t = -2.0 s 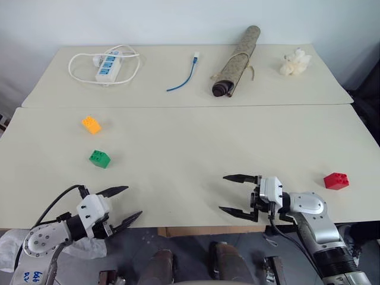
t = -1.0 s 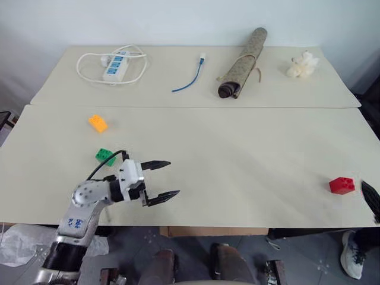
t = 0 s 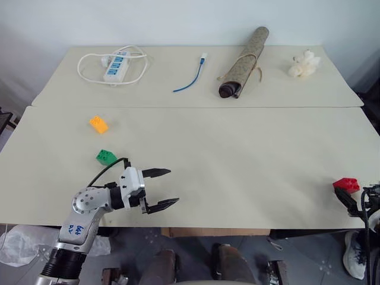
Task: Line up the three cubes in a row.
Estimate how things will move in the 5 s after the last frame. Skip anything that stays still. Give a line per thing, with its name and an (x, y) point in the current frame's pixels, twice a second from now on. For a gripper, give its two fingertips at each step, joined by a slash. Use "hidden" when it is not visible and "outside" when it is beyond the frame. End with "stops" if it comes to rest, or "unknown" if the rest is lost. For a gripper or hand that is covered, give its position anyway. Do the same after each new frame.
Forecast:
red toy block: (346, 186) (289, 172) (232, 165) (224, 169) (222, 171) stops
green toy block: (107, 158) (105, 158) (104, 158) (102, 160) (103, 159) (103, 159) (109, 159) (129, 157) (182, 167) (187, 169) (184, 168)
left gripper: (172, 171)/(180, 198) (165, 172)/(175, 198) (160, 174)/(171, 199) (145, 175)/(160, 199) (90, 187)/(117, 199) (61, 191)/(90, 193) (97, 157)/(119, 165) (123, 155)/(136, 162) (179, 161)/(185, 175) (170, 153)/(176, 171) (127, 136)/(141, 154)
right gripper: (359, 182)/(334, 188) (294, 166)/(281, 178) (232, 157)/(227, 173) (220, 158)/(221, 181) (227, 154)/(227, 182) (229, 156)/(226, 187) (230, 159)/(225, 191) (232, 162)/(226, 192) (251, 164)/(242, 192) (251, 164)/(241, 192) (235, 159)/(228, 189)

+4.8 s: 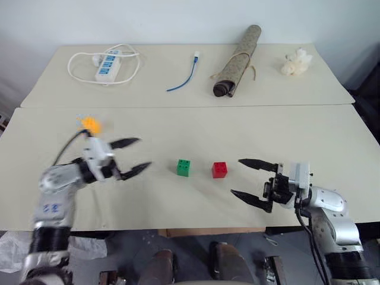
yellow toy block: (91, 125) (92, 125) (93, 124) (98, 121) (103, 119) (105, 120) (105, 121) (98, 123) (92, 125) (89, 128) (86, 130)
left gripper: (141, 139)/(152, 162) (106, 132)/(124, 142) (70, 125)/(96, 123) (80, 121)/(103, 118) (93, 120)/(114, 118) (87, 110)/(110, 106) (79, 109)/(100, 105) (73, 122)/(91, 120) (70, 127)/(88, 127) (70, 126)/(91, 127) (70, 124)/(94, 127)
right gripper: (238, 160)/(230, 190) (231, 156)/(224, 187) (223, 152)/(217, 185) (219, 153)/(213, 186) (218, 154)/(212, 188) (216, 155)/(211, 189) (216, 154)/(210, 187) stops

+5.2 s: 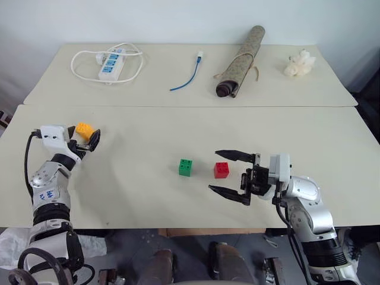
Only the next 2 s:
yellow toy block: (85, 131) (103, 140) (154, 157) (153, 171) (149, 167)
left gripper: (75, 126)/(99, 129) (95, 136)/(115, 140) (153, 150)/(159, 165) (154, 163)/(156, 177) (154, 157)/(155, 178)
right gripper: (215, 152)/(208, 186) (223, 154)/(215, 186) (236, 157)/(230, 190) (239, 160)/(233, 193) (239, 163)/(234, 195)

